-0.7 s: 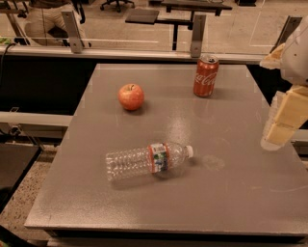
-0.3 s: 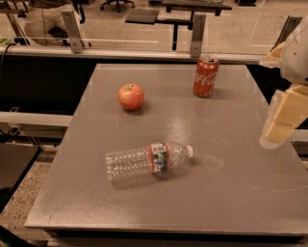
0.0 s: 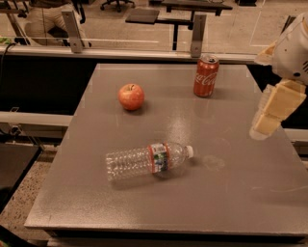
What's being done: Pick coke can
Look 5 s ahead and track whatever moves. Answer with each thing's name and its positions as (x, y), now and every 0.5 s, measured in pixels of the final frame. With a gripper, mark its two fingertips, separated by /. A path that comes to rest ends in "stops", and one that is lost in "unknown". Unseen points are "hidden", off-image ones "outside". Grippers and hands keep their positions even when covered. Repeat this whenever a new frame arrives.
red coke can: (206, 76) (206, 76) (206, 76) (206, 76) (206, 76) (206, 76) (206, 76) (206, 76) (204, 74) (200, 68) (192, 54)
robot gripper: (257, 136)/(257, 60) (238, 119)/(249, 55) (223, 104)/(245, 52) (213, 92)/(241, 50) (206, 84)/(234, 49) (203, 83)/(227, 52) (200, 81)/(220, 55) (198, 79)/(210, 62) (197, 76)/(204, 65) (194, 70)/(201, 59) (188, 56)/(195, 44)

